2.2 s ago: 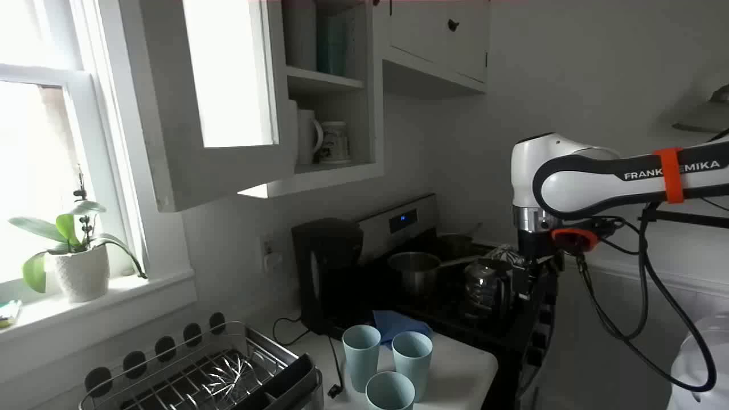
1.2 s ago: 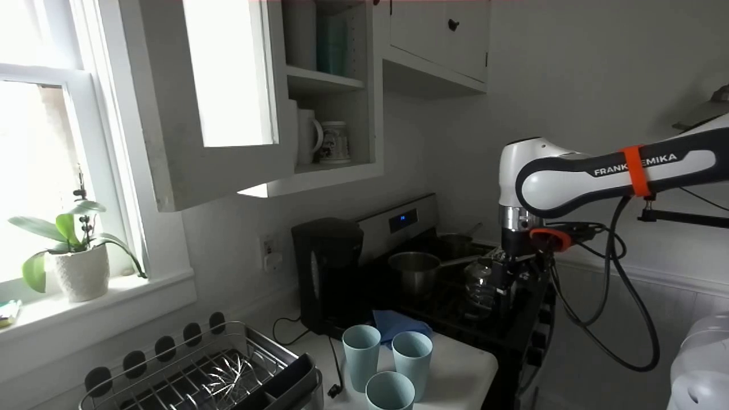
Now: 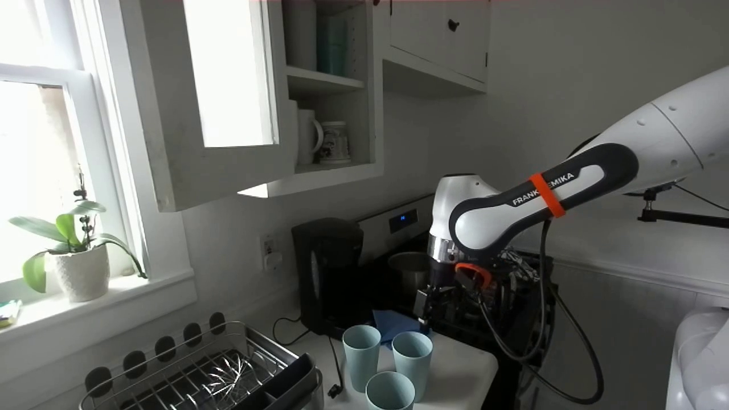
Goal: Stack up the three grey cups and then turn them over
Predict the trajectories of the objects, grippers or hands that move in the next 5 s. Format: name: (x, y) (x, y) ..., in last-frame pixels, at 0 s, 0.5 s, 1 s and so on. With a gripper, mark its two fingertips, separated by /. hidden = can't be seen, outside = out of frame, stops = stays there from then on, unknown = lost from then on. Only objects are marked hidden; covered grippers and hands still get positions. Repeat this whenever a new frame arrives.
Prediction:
light blue-grey cup: (412, 364) (412, 364) (413, 363) (414, 354) (413, 332) (410, 320) (400, 342) (391, 362) (388, 383) (388, 400) (389, 400)
gripper: (449, 320)/(426, 331) (438, 336)/(417, 346) (432, 349)/(423, 353) (428, 343)/(426, 344) (427, 314)/(426, 314) (422, 299)/(421, 299) (412, 323)/(411, 324) (401, 340)/(400, 341) (396, 353)/(395, 354) (398, 346)/(388, 360) (406, 354)/(391, 378)

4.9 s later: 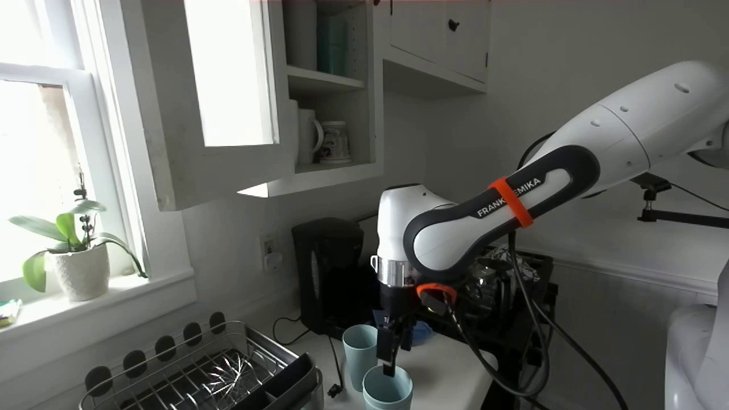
light blue-grey cup: (388, 400) (390, 399) (394, 388) (393, 381) (402, 360) (419, 326) (420, 302) (403, 287) (386, 293) (371, 308) (371, 322)
light blue-grey cup: (388, 405) (390, 405) (394, 394) (393, 386) (403, 366) (419, 332) (419, 308) (402, 293) (384, 299) (370, 313) (370, 328)
gripper: (405, 349)/(389, 372) (407, 367)/(397, 382) (403, 361)/(401, 364) (403, 355)/(402, 357) (412, 337)/(411, 338) (435, 304)/(434, 304) (437, 286)/(435, 286) (421, 271)/(419, 271) (396, 271)/(394, 272) (388, 289)/(386, 289) (387, 304)/(385, 305)

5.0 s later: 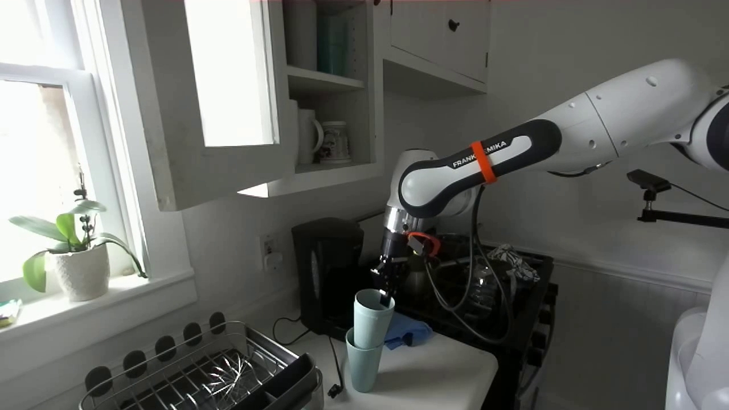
light blue-grey cup: (371, 322) (371, 328) (370, 333) (369, 338) (368, 343) (368, 343) (367, 341) (371, 336) (386, 330) stops
light blue-grey cup: (370, 328) (370, 333) (369, 338) (369, 343) (368, 347) (368, 347) (367, 345) (371, 340) (387, 334) stops
light blue-grey cup: (363, 358) (367, 354) (367, 354) (368, 353) (368, 353) (368, 353) (367, 351) (371, 346) (389, 338) stops
gripper: (387, 304)/(385, 305) (386, 309)/(384, 310) (389, 310)/(382, 313) (400, 304)/(379, 310) (402, 304)/(377, 312) (394, 321)/(368, 328) (382, 334)/(370, 337) (383, 330)/(380, 331) (396, 318)/(394, 321) (390, 315)/(390, 318) (390, 318)/(388, 328)

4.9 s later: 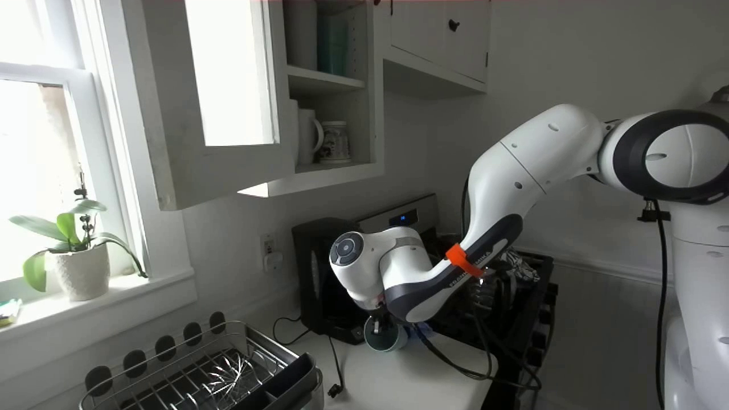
light blue-grey cup: (385, 331) (383, 349) (385, 352) (386, 353) (385, 353) (385, 353) (386, 354) (389, 355) (392, 357) stops
light blue-grey cup: (387, 331) (385, 346) (388, 349) (388, 350) (387, 350) (387, 350) (388, 350) (391, 352) (393, 354) (395, 352) (396, 348)
light blue-grey cup: (390, 331) (387, 344) (390, 347) (390, 347) (390, 347) (390, 347) (390, 348) (392, 349) (394, 350) (396, 349) (398, 345)
gripper: (390, 317)/(388, 324) (386, 320)/(380, 344) (386, 325)/(373, 354) (380, 325)/(358, 346) (387, 318)/(359, 329) (404, 323)/(373, 325) (413, 338)/(381, 331) (416, 337)/(386, 328) (413, 344)/(390, 337) (413, 344)/(390, 337) (413, 337)/(391, 331)

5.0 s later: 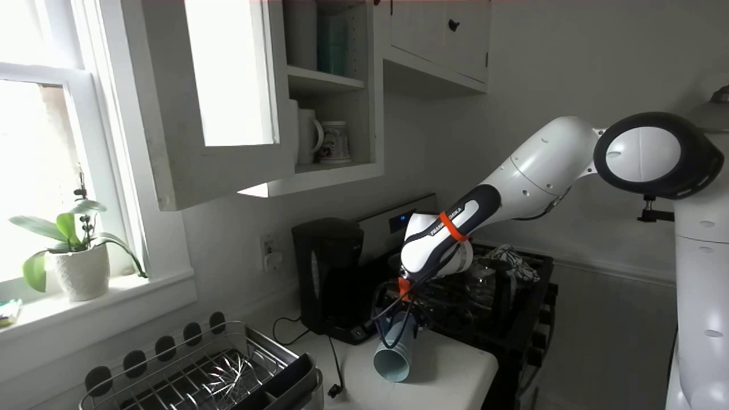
light blue-grey cup: (395, 353) (400, 346) (404, 338) (406, 337) (408, 335) stops
light blue-grey cup: (396, 348) (400, 341) (404, 334) (406, 332) (408, 331) stops
light blue-grey cup: (398, 345) (402, 337) (406, 329) (407, 328) (408, 326) stops
gripper: (413, 337)/(391, 331) (417, 324)/(395, 319) (417, 314)/(396, 312) (414, 309)/(392, 310) (414, 304)/(392, 307) (413, 300)/(391, 304) (412, 304)/(390, 309) (416, 297)/(394, 303) (418, 298)/(396, 304) (420, 300)/(396, 306) (423, 305)/(393, 311)

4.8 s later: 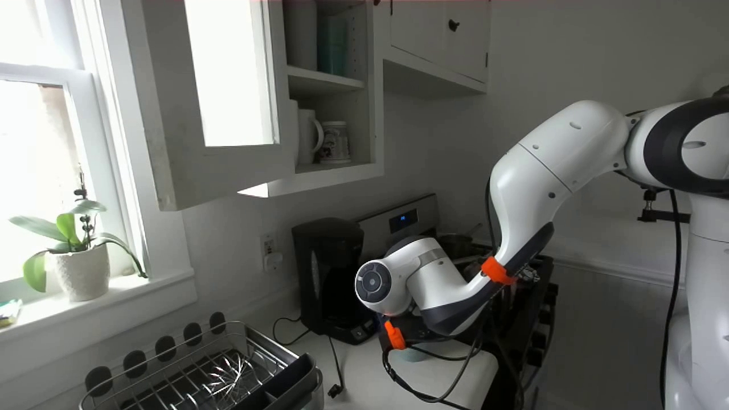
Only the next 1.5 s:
gripper: (424, 302)/(394, 309) (420, 302)/(388, 306) (421, 280)/(388, 283) (432, 268)/(399, 270)

